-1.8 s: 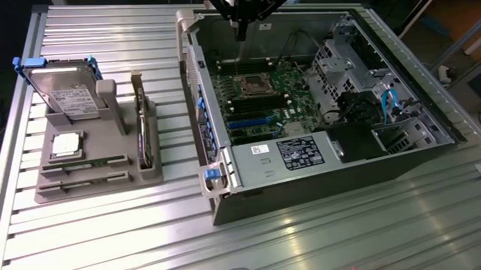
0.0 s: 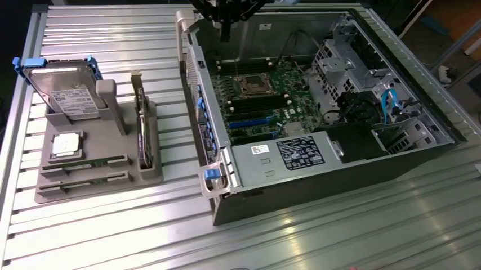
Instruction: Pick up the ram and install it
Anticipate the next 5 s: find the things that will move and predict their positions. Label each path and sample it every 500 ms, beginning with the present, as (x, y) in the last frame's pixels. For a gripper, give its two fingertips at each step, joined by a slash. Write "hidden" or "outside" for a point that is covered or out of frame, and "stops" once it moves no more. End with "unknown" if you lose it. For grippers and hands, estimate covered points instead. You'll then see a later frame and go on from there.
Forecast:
gripper: (223, 38)/(223, 38) (217, 38)/(217, 38) (210, 38)/(210, 38) (200, 39)/(200, 39) (189, 39)/(188, 39) (176, 40)/(175, 40) (162, 41)/(162, 41) (153, 41)/(152, 41) (143, 42)/(143, 42) (131, 42)/(131, 42) (118, 43)/(117, 43)

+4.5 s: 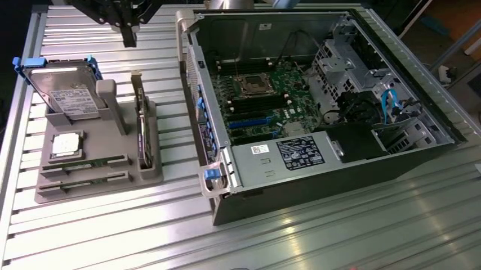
gripper: (131, 42)/(131, 42) (118, 43)/(117, 43) (104, 44)/(103, 44) (90, 45)/(89, 45) (78, 45)/(77, 45) (77, 45)/(77, 45) (77, 45)/(77, 45) (77, 45)/(77, 45) (78, 45)/(77, 45) (77, 49)/(77, 49) (77, 53)/(76, 53)

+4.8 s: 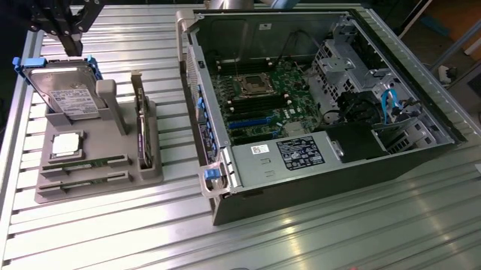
gripper: (77, 51)/(76, 51) (76, 57)/(75, 57) (75, 62)/(74, 62) (74, 67)/(74, 67) (73, 72)/(73, 72) (73, 77)/(72, 77) (72, 82)/(71, 82) stops

